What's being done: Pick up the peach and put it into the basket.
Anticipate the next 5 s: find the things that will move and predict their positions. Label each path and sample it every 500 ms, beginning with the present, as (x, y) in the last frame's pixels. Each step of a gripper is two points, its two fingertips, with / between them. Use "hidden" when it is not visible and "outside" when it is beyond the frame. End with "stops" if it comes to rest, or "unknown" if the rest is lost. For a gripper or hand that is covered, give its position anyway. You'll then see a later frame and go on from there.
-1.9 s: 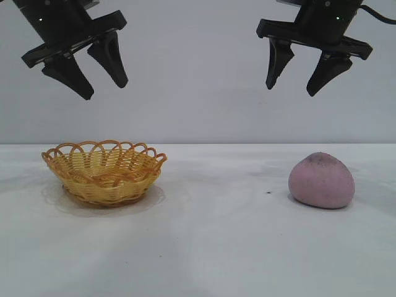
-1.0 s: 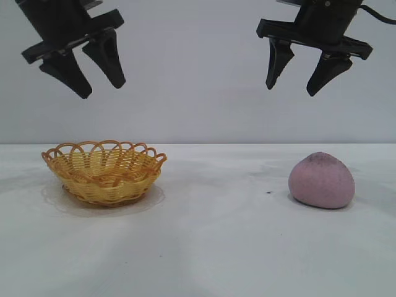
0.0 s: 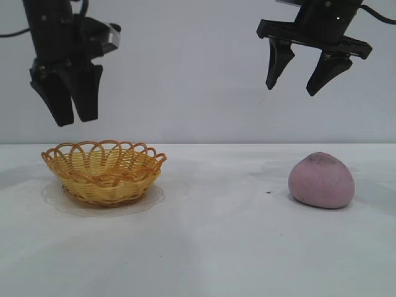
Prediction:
yellow wicker basket: (105, 173) (105, 173) (125, 160) (152, 141) (174, 135) (188, 153) (203, 170) (205, 173) stops
left gripper: (66, 124)/(89, 120) (72, 153)/(86, 154) (84, 140)/(92, 143) (95, 127)/(101, 124) (102, 133)/(117, 120) (106, 159)/(143, 136) (111, 186)/(168, 151) (72, 164)/(109, 143) (25, 134)/(34, 131) outside outside

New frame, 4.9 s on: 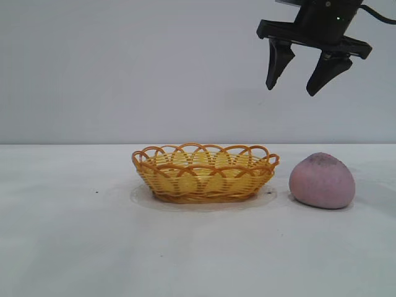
pink peach: (322, 181) (322, 181) (322, 181) (322, 181) (322, 181) (322, 181) (322, 181) (324, 184) (301, 93) (219, 94) (203, 151)
right gripper: (269, 88)/(311, 95) (270, 89)/(311, 94) (272, 89)/(313, 94) (280, 86)/(322, 90) (304, 78)/(347, 80) (335, 98)/(364, 101) (318, 146)/(348, 150) (321, 178)/(337, 171) (303, 80)/(319, 73) (222, 82)/(235, 77) (202, 137)/(218, 136)

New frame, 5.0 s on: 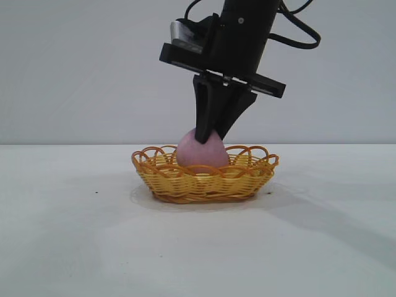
pink peach: (202, 156) (197, 167) stops
right gripper: (201, 142)/(217, 140) (197, 121)/(243, 127) (286, 97)/(331, 102) (354, 70)/(393, 75) outside outside outside outside outside outside outside

